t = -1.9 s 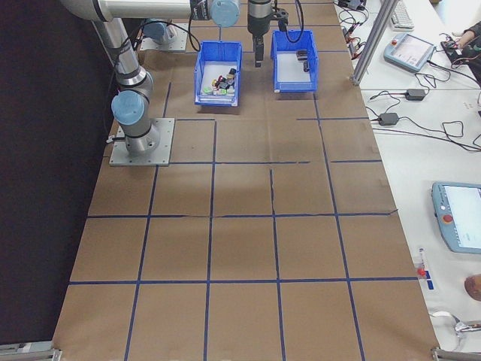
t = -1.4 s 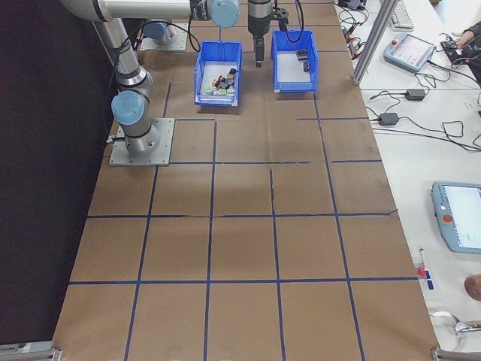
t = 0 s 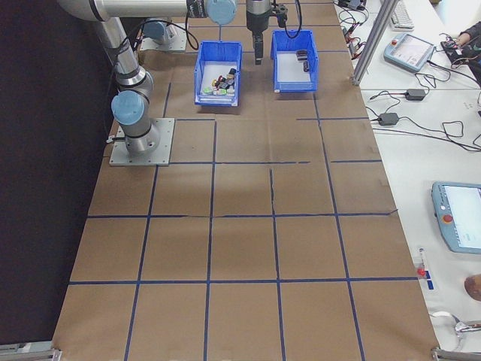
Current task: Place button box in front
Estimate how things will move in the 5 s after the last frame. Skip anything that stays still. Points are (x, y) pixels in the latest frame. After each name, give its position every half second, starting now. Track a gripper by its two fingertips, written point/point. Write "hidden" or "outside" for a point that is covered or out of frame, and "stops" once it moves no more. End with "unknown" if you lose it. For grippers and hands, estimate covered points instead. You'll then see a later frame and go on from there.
robot's left gripper: outside outside outside outside outside/(230, 4) (217, 4)/(228, 13) (207, 19)/(224, 24) (196, 35)/(215, 39) (188, 45)/(206, 49) (187, 53)/(205, 56) (188, 58)/(205, 61)
robot's right gripper: (256, 49)/(258, 64) (256, 50)/(258, 65) (259, 51)/(267, 65) (268, 49)/(283, 61) (269, 44)/(286, 52) (267, 38)/(286, 42) (271, 36)/(290, 37) (265, 40)/(282, 40) (262, 46)/(279, 46) (264, 52)/(277, 52) (272, 55)/(274, 55)

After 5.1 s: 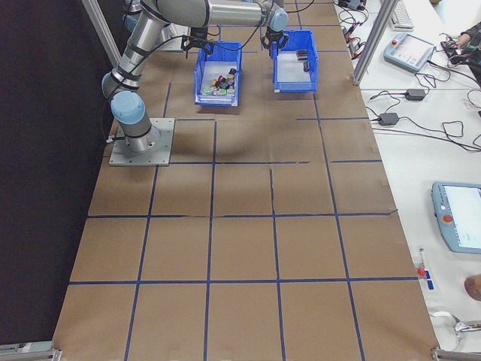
blue bin with colored buttons: (218, 74) (219, 73) (220, 73) (222, 73) (239, 64) (258, 54) (277, 45) (293, 52) (309, 61) (308, 64) (306, 67)
blue bin with dark cylinders: (295, 62) (304, 66) (313, 71) (322, 76) (310, 85) (296, 94) (283, 104) (278, 107) (274, 109) (263, 107) (252, 104)
robot's left gripper: (188, 59)/(205, 62) (190, 61)/(202, 64) (198, 63)/(198, 63) (203, 62)/(203, 62) (209, 56)/(209, 56) (229, 44)/(229, 44) (256, 37)/(256, 37) (287, 38)/(287, 38) (293, 49)/(294, 48) (294, 52)/(298, 51) (292, 53)/(303, 48)
robot's right gripper: (273, 55)/(274, 55) (276, 53)/(276, 53) (288, 57)/(288, 57) (299, 67)/(299, 67) (296, 85)/(296, 85) (274, 97)/(274, 97) (255, 96)/(255, 96) (252, 95)/(252, 95) (247, 100)/(247, 100) (229, 100)/(229, 100) (220, 95)/(220, 95)

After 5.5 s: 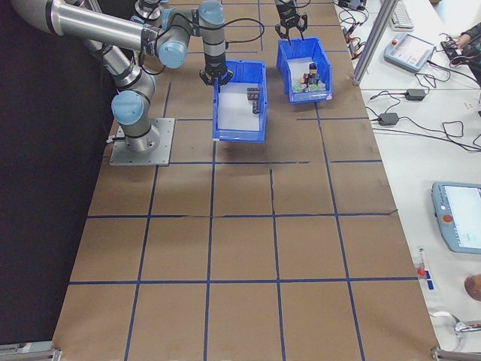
blue bin with dark cylinders: (240, 102) (239, 97) (238, 93) (238, 89) (237, 86) (236, 83) (236, 82) (238, 82) (240, 82) stops
robot's left gripper: (290, 46)/(305, 40) (273, 19)/(291, 18) outside/(265, 2) outside outside outside outside outside outside stops
robot's right gripper: (218, 92)/(218, 92) (217, 92)/(217, 92) (217, 86)/(217, 86) (219, 82)/(219, 82) (220, 78)/(220, 78) (217, 77)/(217, 77) (207, 74)/(225, 73) (207, 72)/(225, 71) (215, 68)/(233, 68) (229, 64)/(248, 66) (229, 65)/(247, 69)

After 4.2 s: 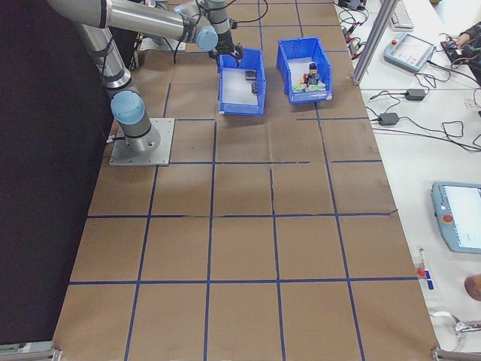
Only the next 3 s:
robot's right gripper: (220, 66)/(238, 67) (229, 64)/(248, 66) (232, 68)/(250, 73) (241, 76)/(252, 87) (255, 73)/(256, 87) (275, 58)/(277, 72) (272, 60)/(275, 74)

